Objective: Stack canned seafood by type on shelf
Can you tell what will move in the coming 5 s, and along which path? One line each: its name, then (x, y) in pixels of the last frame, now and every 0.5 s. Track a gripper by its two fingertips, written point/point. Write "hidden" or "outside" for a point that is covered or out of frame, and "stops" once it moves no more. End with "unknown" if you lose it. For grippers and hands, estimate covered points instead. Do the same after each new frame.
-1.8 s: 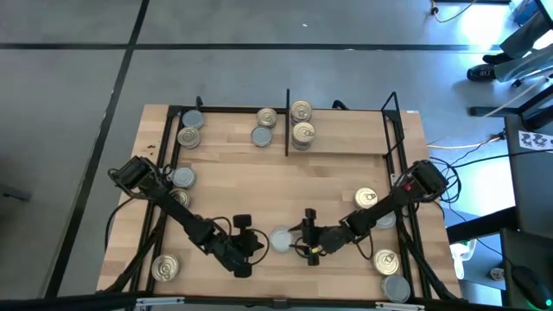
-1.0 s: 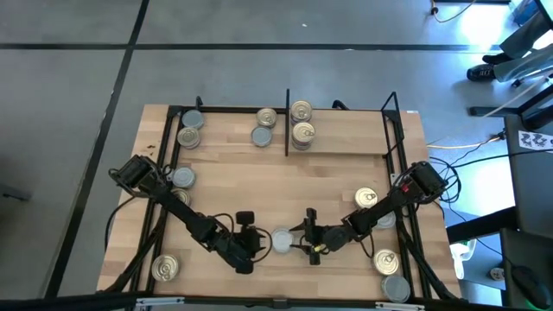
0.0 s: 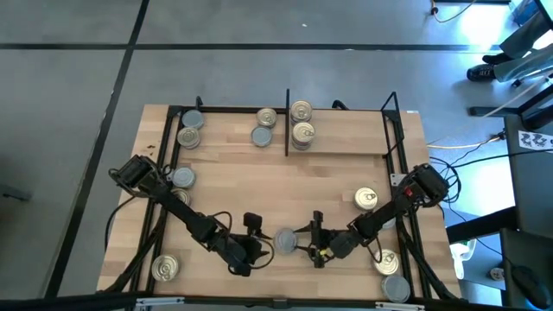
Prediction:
silver can with green label: (286, 241) (291, 250) (296, 258) (296, 261) (295, 254) (296, 248) (296, 242) (297, 237) stops
robot's left gripper: (272, 239)/(270, 251) (278, 232)/(274, 242) (282, 239)/(279, 252) (284, 253)/(281, 266) (286, 257)/(285, 270) (288, 249)/(288, 262) (284, 246)/(284, 258) (270, 249)/(270, 262) (280, 240)/(280, 253) (284, 237)/(284, 250) (286, 235)/(285, 250)
robot's right gripper: (298, 246)/(298, 232) (300, 245)/(300, 232) (305, 251)/(304, 238) (312, 269)/(309, 254) (307, 266)/(306, 251) (300, 258)/(299, 243) (289, 250)/(288, 236) (297, 245)/(297, 230) (304, 241)/(304, 227) (304, 242)/(303, 228) (309, 241)/(309, 227)

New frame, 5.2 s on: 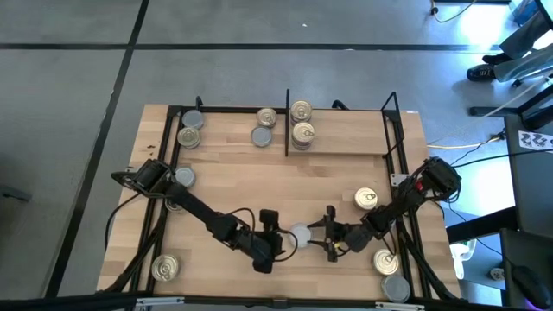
robot's left gripper: (287, 233)/(285, 250) (290, 234)/(287, 251) (290, 234)/(287, 251) (290, 232)/(288, 249) (288, 229)/(288, 246) (286, 231)/(286, 248) (287, 231)/(287, 248) (287, 231)/(286, 248) (291, 237)/(286, 252) (296, 233)/(290, 246) (301, 235)/(294, 244)
robot's right gripper: (309, 240)/(309, 227) (307, 238)/(308, 225) (311, 235)/(312, 222) (310, 234)/(312, 221) (305, 250)/(304, 235) (311, 254)/(309, 240) (313, 249)/(311, 235) stops

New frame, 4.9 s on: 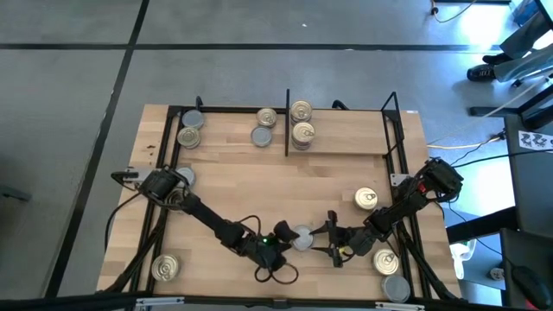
silver can with green label: (302, 238) (302, 237) (302, 236) (304, 216) (307, 200) (313, 201) (317, 201) (319, 195) (331, 162) (345, 135) hidden
robot's left gripper: (300, 235)/(293, 244) (303, 232)/(296, 241) (302, 235)/(299, 240) (302, 224)/(300, 230) (306, 196)/(304, 203) (311, 198)/(310, 207) (314, 198)/(314, 207) (308, 193)/(307, 207) (281, 192)/(282, 207) stops
robot's right gripper: (313, 246)/(312, 233) (313, 246)/(312, 233) (312, 247)/(311, 233) (318, 245)/(317, 231) (325, 216)/(327, 202) (322, 208)/(325, 193) (317, 209)/(318, 195) (318, 203)/(319, 194) (330, 164)/(333, 157) (346, 134)/(351, 128) (354, 128)/(359, 122)

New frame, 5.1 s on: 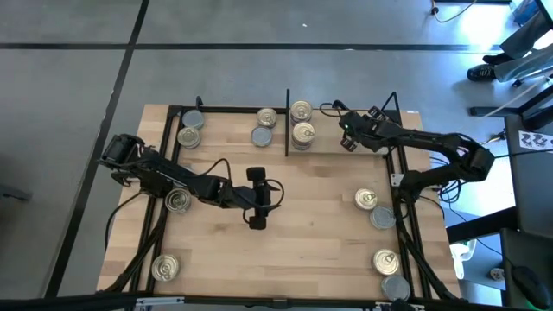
silver can with green label: (383, 217) (383, 217) (383, 217) (383, 217) (383, 217) hidden hidden hidden (359, 222) (330, 222) (312, 221)
robot's left gripper: (280, 190)/(280, 204) (280, 190)/(280, 204) (280, 190)/(280, 204) (280, 190)/(280, 204) (280, 191)/(280, 205) (279, 201)/(279, 215) (278, 205)/(278, 220) (278, 205)/(278, 219) (278, 205)/(278, 219) (278, 205)/(278, 219) (283, 205)/(284, 219)
robot's right gripper: (355, 127)/(360, 121) (367, 120)/(373, 115) (368, 120)/(374, 114) (361, 123)/(372, 113) (340, 153)/(348, 140) (343, 202)/(346, 187) (368, 222)/(372, 209) (381, 220)/(382, 219) (357, 227)/(357, 226) (326, 225)/(327, 224) (310, 223)/(310, 222)

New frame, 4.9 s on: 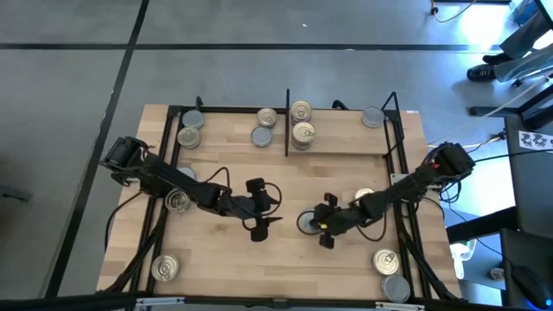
silver can with green label: (311, 221) (316, 221) (316, 220) (312, 219) (310, 220) (304, 221) (296, 230) (290, 230) (293, 230) (297, 229) (300, 229)
robot's left gripper: (281, 204)/(282, 217) (296, 201)/(296, 218) (311, 209)/(311, 223) (307, 209)/(306, 222) (301, 211)/(300, 224) (295, 211)/(294, 223) (292, 210)/(291, 222) (285, 209)/(285, 221) (284, 215)/(283, 229) (295, 220)/(295, 235) (298, 223)/(298, 233)
robot's right gripper: (311, 223)/(311, 222) (323, 230)/(323, 218) (334, 227)/(337, 210) (330, 229)/(332, 212) (324, 232)/(325, 215) (320, 233)/(320, 216) (316, 232)/(315, 214) (315, 236)/(313, 218) stops

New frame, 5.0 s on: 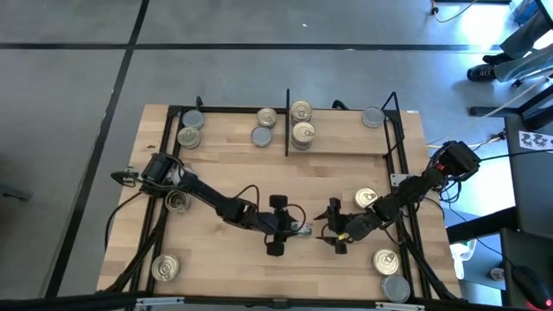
silver can with green label: (300, 229) (305, 222) (307, 222) (320, 196) (333, 171) (344, 151) hidden hidden hidden hidden hidden
robot's left gripper: (298, 223)/(298, 233) (304, 219)/(304, 227) (306, 216)/(306, 229) (287, 210)/(286, 226) (280, 201)/(280, 215) stops
robot's right gripper: (316, 238)/(314, 220) (308, 235)/(308, 218) (308, 228)/(308, 220) (317, 210)/(318, 202) (330, 180)/(333, 173) (346, 134)/(350, 128) (359, 116)/(364, 111) (370, 110)/(375, 106) (375, 111)/(380, 107) (370, 116)/(380, 107) (370, 117)/(381, 107)

